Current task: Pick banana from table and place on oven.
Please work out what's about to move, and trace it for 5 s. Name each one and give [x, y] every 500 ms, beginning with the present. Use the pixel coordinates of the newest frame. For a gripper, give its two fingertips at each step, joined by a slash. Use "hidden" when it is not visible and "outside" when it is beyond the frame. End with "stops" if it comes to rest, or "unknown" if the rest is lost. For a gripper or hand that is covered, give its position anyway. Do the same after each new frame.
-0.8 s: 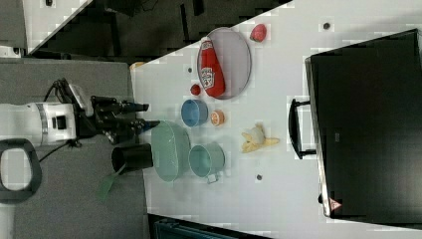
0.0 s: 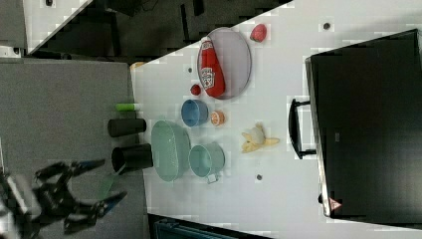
peeled toy banana: [258, 139] [258, 139] [258, 139] [258, 139] [258, 139] [259, 135] [236, 132] [179, 130] [145, 131] [230, 138] [314, 146]
black two-finger gripper: [105, 161]/[127, 193] [165, 143]/[183, 170] [221, 125]/[236, 147] [231, 123]/[247, 144] [248, 133]/[263, 154] [251, 135]/[262, 147] [230, 135]/[238, 141] [174, 135]/[185, 142] [140, 137]/[154, 144] [221, 146]/[235, 154] [302, 156]/[317, 164]

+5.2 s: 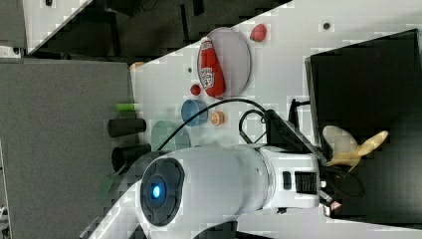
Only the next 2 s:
peeled toy banana: [348, 149] [347, 158] [346, 166] stops
black two-finger gripper: [335, 160]/[349, 168] [298, 145]/[321, 163] [256, 132]/[287, 159] [162, 145]/[184, 173] [98, 154]/[115, 183]

